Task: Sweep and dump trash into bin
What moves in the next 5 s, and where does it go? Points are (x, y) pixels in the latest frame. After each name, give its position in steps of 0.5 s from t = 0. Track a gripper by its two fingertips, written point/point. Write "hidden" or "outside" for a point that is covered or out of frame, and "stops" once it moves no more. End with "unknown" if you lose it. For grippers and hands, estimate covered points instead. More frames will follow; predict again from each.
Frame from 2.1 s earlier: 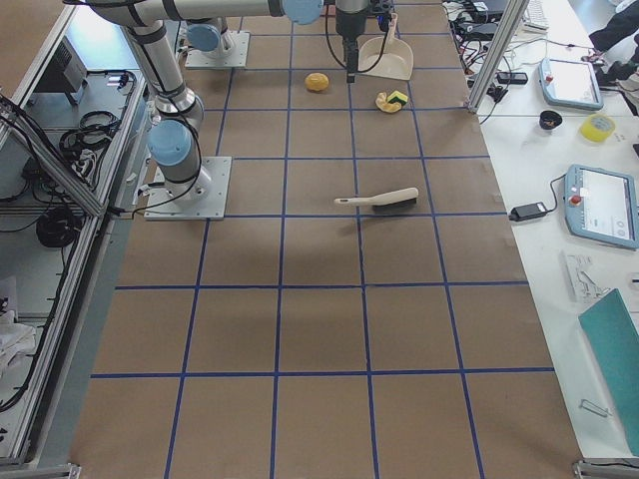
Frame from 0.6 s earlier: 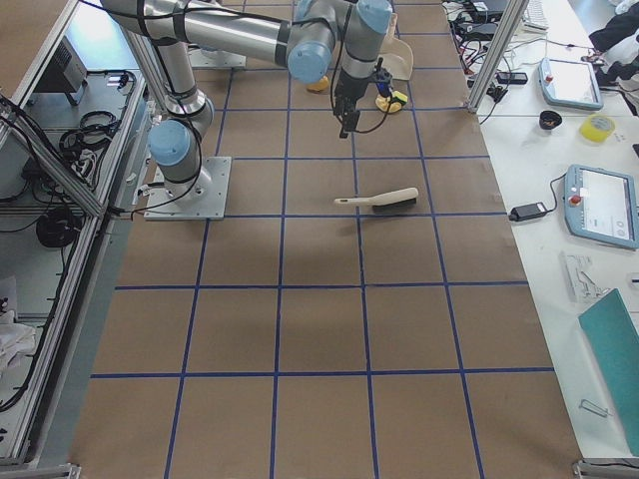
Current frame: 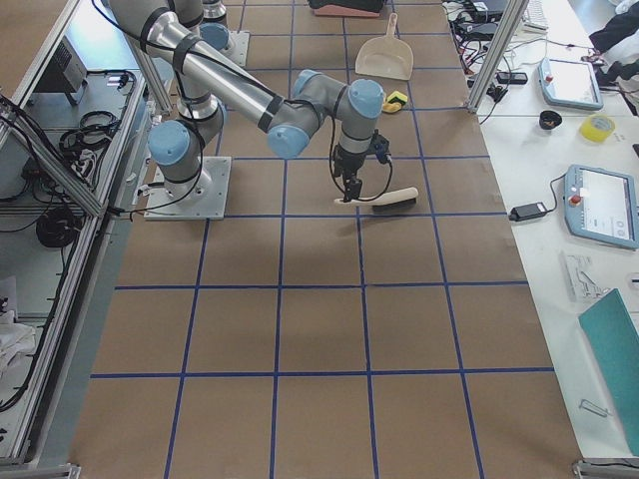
beige hand brush with black bristles: (382, 201) (382, 201) (382, 201) (382, 201) (383, 195) (384, 181) (386, 150) (383, 117) (377, 84) (374, 72) (363, 74)
beige dustpan: (385, 55) (385, 55) (385, 55) (385, 55) (386, 55) (388, 55) (393, 56) (396, 59) (396, 64) (396, 66) (390, 64)
curved croissant piece: (386, 104) (386, 104) (386, 104) (386, 104) (386, 104) (386, 104) (386, 104) (386, 93) (386, 74) (386, 69) (380, 67)
yellow-green sponge: (398, 98) (398, 98) (398, 98) (398, 98) (398, 98) (398, 98) (398, 98) (400, 88) (402, 72) (402, 67) (396, 65)
robot's left gripper: outside (372, 11)/(393, 10) (381, 22)/(401, 20) (380, 28)/(401, 26) (380, 30)/(399, 29) (386, 31)/(393, 30) (387, 28)/(395, 27) (389, 34)/(397, 33) stops
robot's right gripper: (339, 181)/(348, 205) (342, 186)/(349, 210) (341, 194)/(346, 214) (342, 199)/(346, 211) (343, 202)/(345, 208) (341, 176)/(342, 182) (345, 134)/(345, 139) (350, 110)/(349, 114) (340, 80)/(340, 85) (340, 60)/(340, 66) (327, 66)/(326, 70)

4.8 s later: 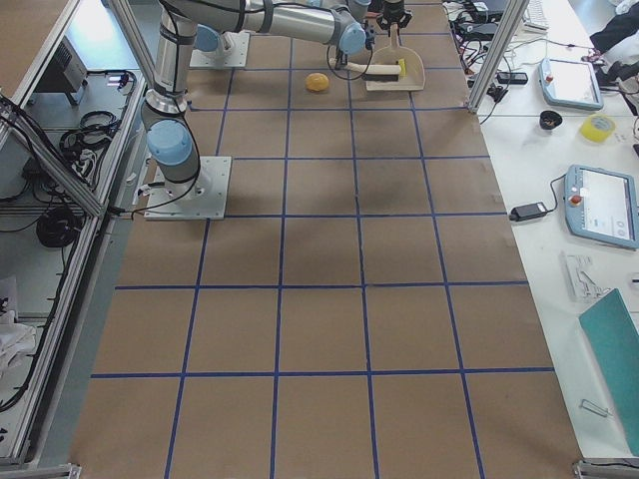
beige hand brush with black bristles: (373, 71) (338, 81) (302, 91) (301, 87) (309, 79) (316, 69) (321, 69) (333, 82) (348, 101) (363, 119) (374, 148)
beige dustpan: (395, 66) (379, 60) (362, 55) (349, 55) (338, 56) (338, 57) (336, 58) (342, 49) (353, 34) (364, 19) hidden
round orange bread roll: (316, 82) (316, 82) (316, 82) (317, 80) (320, 77) (331, 60) (333, 57) hidden hidden hidden hidden
curved croissant piece: (385, 69) (368, 64) (351, 59) (339, 59) (329, 60) (329, 57) (327, 57) hidden hidden hidden hidden
yellow-green sponge: (401, 67) (385, 62) (369, 57) (356, 57) (346, 58) (347, 58) (347, 59) (352, 49) (361, 34) (369, 18) hidden
robot's left gripper: (388, 37)/(396, 36) (385, 31)/(393, 31) (365, 28)/(373, 29) (346, 23)/(354, 23) (337, 30)/(345, 30) (337, 31)/(344, 30) (337, 31)/(344, 31) (334, 38)/(341, 38) (336, 31)/(344, 31) (355, 2)/(362, 2) outside
robot's right gripper: (333, 65)/(333, 70) (303, 66)/(300, 70) (277, 64)/(272, 66) (273, 58)/(268, 60) (280, 55)/(276, 58) (281, 52)/(279, 57) (283, 57)/(282, 62) (286, 69)/(286, 74) (294, 76)/(292, 80) (320, 101)/(318, 105) (336, 134)/(335, 140)

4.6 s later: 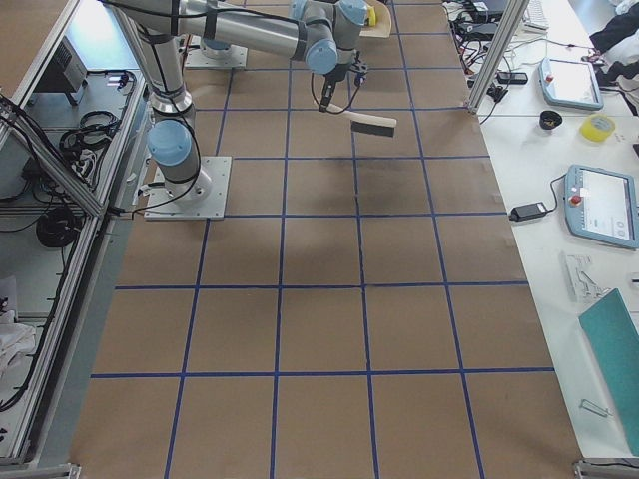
beige hand brush with black bristles: (365, 122) (375, 153) (385, 184) (388, 201) (387, 204) (383, 204) stops
robot's right gripper: (322, 105)/(321, 110) (338, 140)/(337, 145) (347, 180)/(348, 187) (344, 195)/(344, 202) (344, 196)/(344, 204) (348, 185)/(348, 208) (352, 167)/(353, 191) (366, 124)/(364, 149) (357, 74)/(352, 95) (345, 67)/(340, 87) (357, 58)/(354, 79)

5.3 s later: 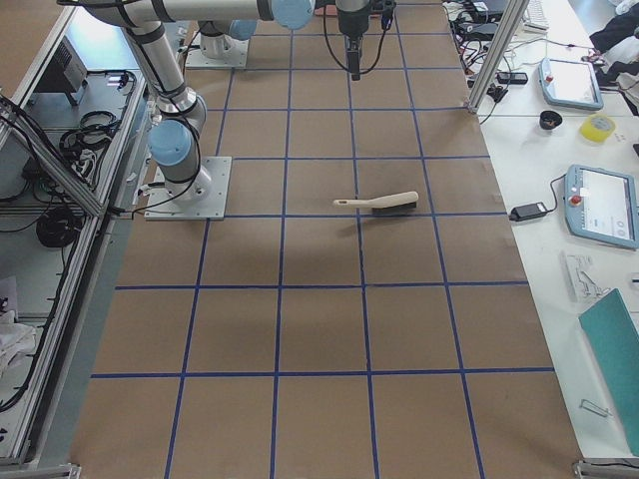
robot's left gripper: outside outside outside outside outside (381, 18)/(388, 17) (381, 24)/(388, 24) (381, 28)/(388, 27) stops

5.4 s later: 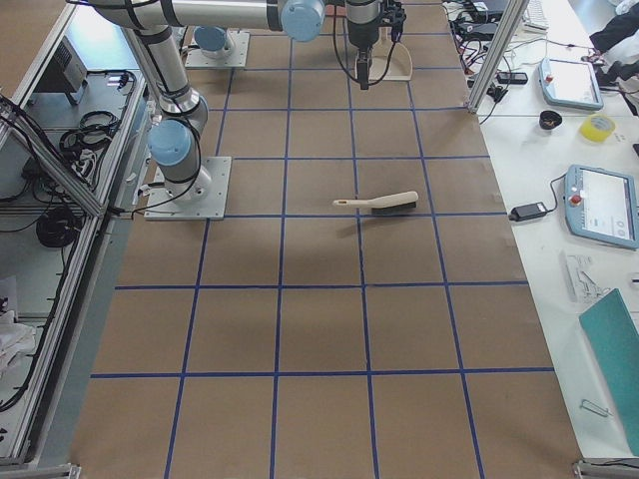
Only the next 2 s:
robot's left gripper: (374, 29)/(388, 28) (378, 9)/(392, 12) outside outside outside

